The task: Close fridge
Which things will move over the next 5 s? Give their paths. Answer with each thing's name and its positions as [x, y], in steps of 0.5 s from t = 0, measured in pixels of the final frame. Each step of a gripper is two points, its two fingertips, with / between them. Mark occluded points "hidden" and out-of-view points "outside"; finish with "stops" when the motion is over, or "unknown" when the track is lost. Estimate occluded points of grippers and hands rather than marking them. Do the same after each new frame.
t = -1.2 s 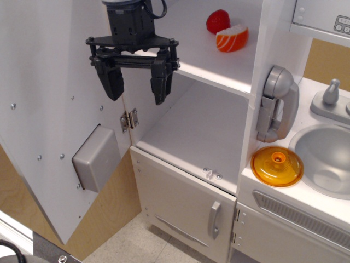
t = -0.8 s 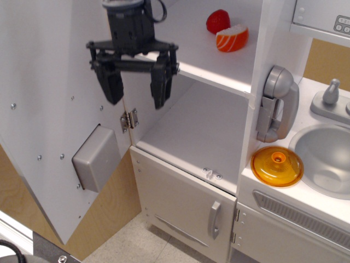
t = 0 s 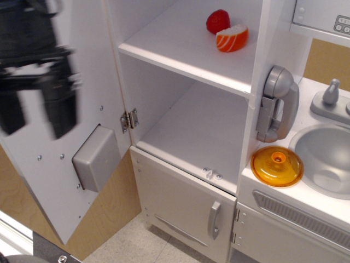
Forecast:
white fridge door with dispenser: [59, 99] [59, 99] [59, 99] [59, 99] [61, 99] [64, 100] [71, 101] [124, 103] [161, 98] [175, 92] [183, 86]
black robot gripper: [10, 134]/[59, 138] [0, 138]/[1, 145] outside outside outside outside outside [43, 90]/[83, 100] [102, 85]/[144, 90] [128, 70]/[168, 72] [149, 61]/[188, 61]

